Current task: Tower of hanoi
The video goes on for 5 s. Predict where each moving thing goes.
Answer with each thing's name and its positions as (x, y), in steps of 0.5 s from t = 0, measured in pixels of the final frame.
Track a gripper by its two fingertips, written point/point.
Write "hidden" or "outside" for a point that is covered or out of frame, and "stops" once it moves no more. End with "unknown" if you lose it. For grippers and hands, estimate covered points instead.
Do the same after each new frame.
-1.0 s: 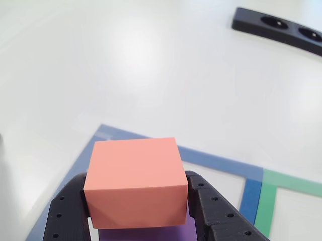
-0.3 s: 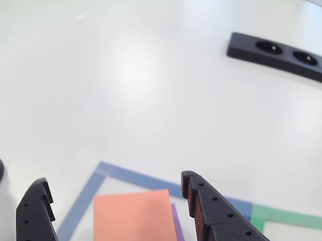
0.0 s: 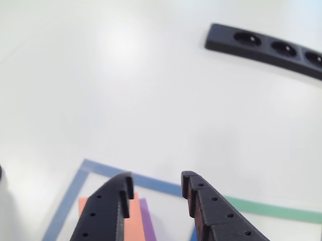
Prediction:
salmon-orange block: (113, 230) (55, 149) (25, 141) hidden hidden hidden hidden hidden hidden hidden hidden
small blue cube: hidden (301, 167) (224, 109) (169, 98) (147, 139) (133, 163) (119, 181) (105, 198) (110, 192) (136, 189) (154, 187)
black robot gripper: (129, 173)/(185, 173) (157, 175)/(185, 173) (157, 175)/(185, 173) (109, 174)/(185, 173) (59, 178)/(185, 173) (49, 179)/(185, 173) (50, 178)/(185, 173) (50, 178)/(185, 173) (67, 175)/(185, 173) (103, 173)/(185, 173) (124, 173)/(186, 173)

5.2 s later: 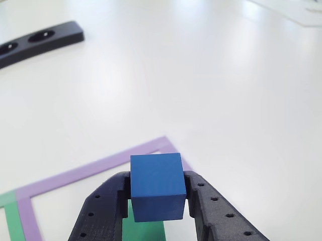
salmon-orange block: hidden hidden hidden (25, 137) (2, 155) hidden hidden hidden hidden hidden hidden
small blue cube: (158, 187) (158, 187) (158, 187) (158, 187) (158, 187) (158, 187) (158, 187) (156, 190) (148, 201) (131, 218) (90, 149)
black robot gripper: (128, 173)/(186, 173) (128, 173)/(186, 173) (128, 173)/(186, 173) (128, 173)/(186, 173) (128, 173)/(186, 173) (128, 173)/(186, 173) (128, 173)/(186, 173) (119, 174)/(186, 173) (70, 175)/(185, 173) (107, 173)/(185, 173) (157, 175)/(185, 173)

